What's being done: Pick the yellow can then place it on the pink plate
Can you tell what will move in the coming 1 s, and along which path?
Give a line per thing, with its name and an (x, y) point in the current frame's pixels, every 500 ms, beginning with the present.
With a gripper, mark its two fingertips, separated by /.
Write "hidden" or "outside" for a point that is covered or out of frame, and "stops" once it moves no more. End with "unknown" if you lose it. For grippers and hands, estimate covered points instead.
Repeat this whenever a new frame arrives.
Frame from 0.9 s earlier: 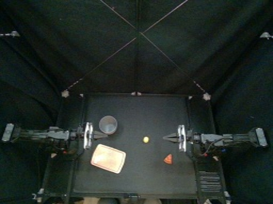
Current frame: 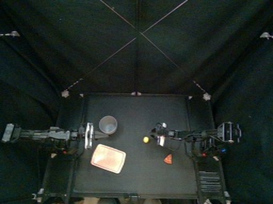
right gripper: (151, 131)/(151, 136) (149, 132)/(146, 141) (145, 135)/(143, 144)

